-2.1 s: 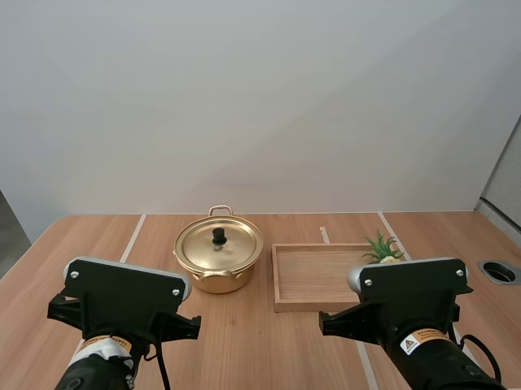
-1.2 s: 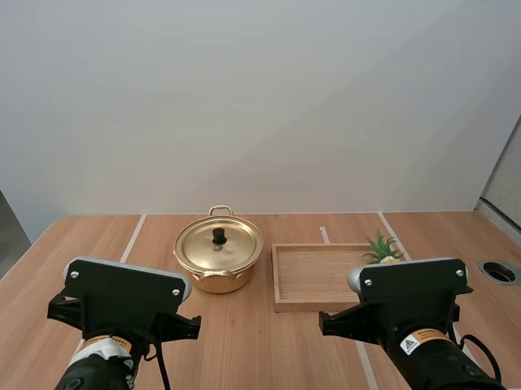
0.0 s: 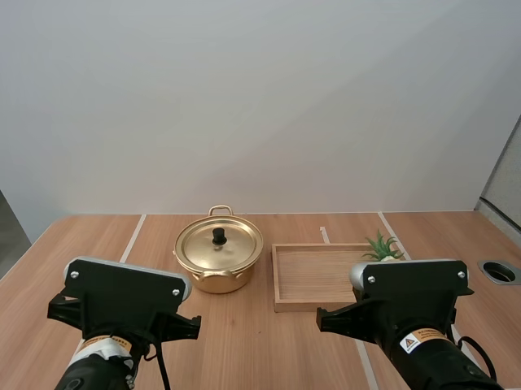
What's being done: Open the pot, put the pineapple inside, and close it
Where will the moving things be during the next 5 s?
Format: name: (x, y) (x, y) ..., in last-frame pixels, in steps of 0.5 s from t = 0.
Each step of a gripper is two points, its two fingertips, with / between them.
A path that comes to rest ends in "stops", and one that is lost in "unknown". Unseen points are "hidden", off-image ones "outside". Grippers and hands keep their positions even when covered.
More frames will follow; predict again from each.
left gripper: (142, 270)/(148, 271) (139, 255)/(146, 256) (124, 208)/(132, 209) (92, 126)/(103, 127) (89, 95)/(100, 97) (124, 111)/(133, 113) (158, 128)/(166, 129) (176, 143)/(190, 145) (170, 157)/(199, 163) (167, 156)/(211, 165) (182, 191)/(219, 199)
right gripper: (375, 271)/(382, 270) (381, 254)/(388, 254) (404, 210)/(413, 209) (438, 141)/(449, 139) (442, 117)/(452, 115) (438, 122)/(448, 120) (435, 126)/(443, 125) (432, 131)/(440, 129) (432, 134)/(440, 133) (431, 138)/(440, 137) (431, 142)/(439, 140)

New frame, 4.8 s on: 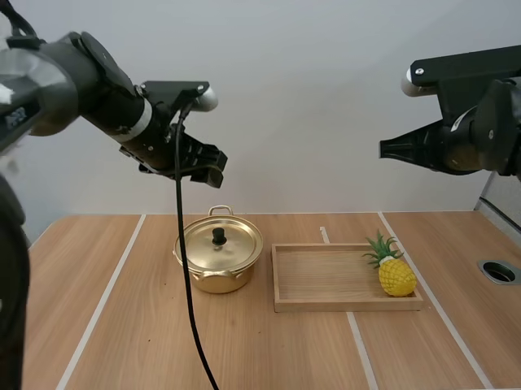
gold pot lid with black knob: (219, 243) (219, 243) (219, 243) (219, 243) (219, 243) (220, 243) (220, 237) (215, 113) hidden hidden hidden
left gripper: (177, 175)/(217, 184) (189, 214)/(223, 221) (200, 223)/(231, 230) (201, 230)/(232, 238) (200, 232)/(231, 240) (214, 239)/(225, 241) (214, 232)/(225, 234) (207, 122)/(218, 121) outside outside outside
right gripper: (431, 141)/(439, 140) (431, 143)/(439, 141) (429, 147)/(437, 145) (429, 149)/(437, 148) (429, 149)/(437, 148) (429, 149)/(437, 148) (429, 149)/(437, 148) (429, 149)/(437, 148) (426, 151)/(435, 150) (424, 153)/(432, 152) (419, 177)/(428, 175)

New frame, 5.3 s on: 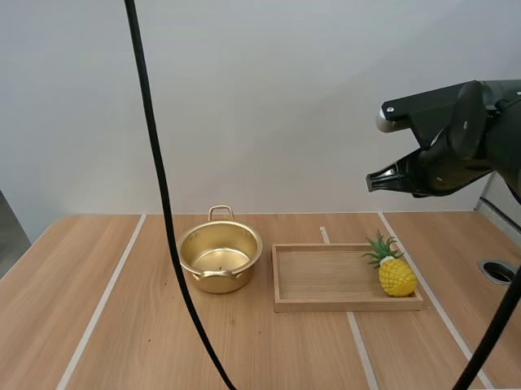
yellow toy pineapple: (392, 269) (392, 269) (392, 269) (392, 269) (390, 267) (387, 265) (388, 264) (394, 219) (404, 148) (391, 123) (328, 141)
right gripper: (416, 194)/(426, 193) (389, 214)/(440, 206) (382, 242)/(427, 235) (379, 269)/(420, 263) (376, 283)/(414, 275) (374, 282)/(410, 273) (375, 276)/(409, 268) (377, 232)/(415, 226) (382, 161)/(426, 160) (368, 130)/(416, 128) (315, 154)/(350, 147)

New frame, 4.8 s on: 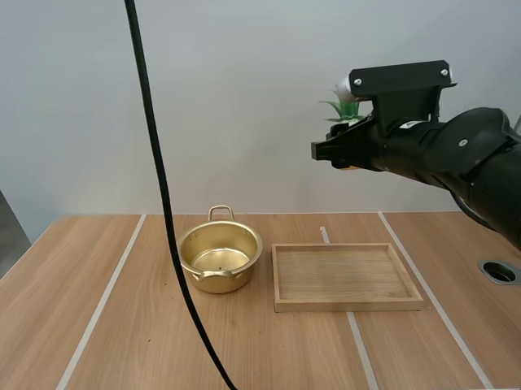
yellow toy pineapple: (351, 135) (295, 151) (234, 190) (216, 225) (216, 242) (219, 247) (224, 249) (218, 252) stops
right gripper: (335, 145)/(372, 141) (286, 167)/(316, 157) (227, 207)/(254, 194) (212, 243)/(236, 228) (210, 258)/(235, 242) (205, 248)/(240, 231) (209, 232)/(241, 219) (251, 180)/(259, 177) (319, 123)/(327, 121) (385, 83)/(395, 83) (413, 106)/(425, 106)

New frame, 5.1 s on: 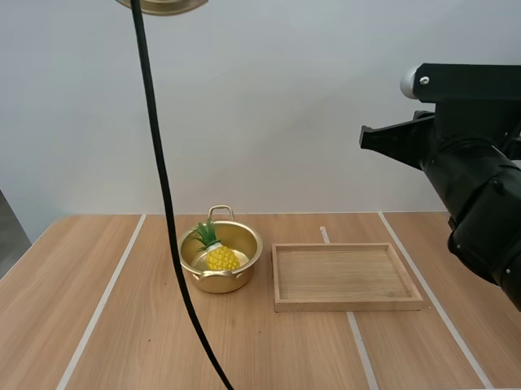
gold pot lid with black knob: (162, 0) (204, 59) (215, 143) (212, 210) (213, 230) (214, 238) (213, 239) (216, 241) stops
left gripper: outside (192, 57)/(208, 58) (205, 140)/(219, 143) (204, 206)/(217, 209) (205, 227)/(217, 230) (207, 234)/(218, 238) (205, 236)/(217, 239) (209, 239)/(220, 242) (210, 242)/(221, 244) (206, 241)/(229, 246) (197, 223)/(238, 228)
right gripper: (417, 114)/(429, 114) (421, 121)/(433, 122) (422, 122)/(434, 123) (422, 122)/(434, 123) (422, 122)/(434, 123) stops

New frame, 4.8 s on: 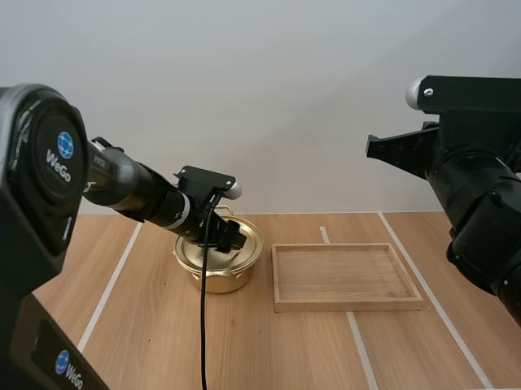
left gripper: (201, 240)/(240, 247) (190, 199)/(234, 201) (144, 119)/(211, 125) (95, 64)/(185, 73) (54, 65)/(160, 72) (62, 138)/(159, 141) (77, 209)/(157, 210) (86, 230)/(162, 233) (96, 252)/(167, 256) (104, 269)/(171, 275) (106, 271)/(172, 278)
right gripper: (424, 124)/(436, 124) (427, 124)/(439, 125) (411, 120)/(423, 121) (399, 116)/(411, 117) (397, 111)/(409, 113) (397, 121)/(408, 123) (380, 196)/(390, 198) (376, 220)/(386, 222) (373, 244)/(381, 245) (369, 263)/(378, 265) (368, 267)/(377, 269)

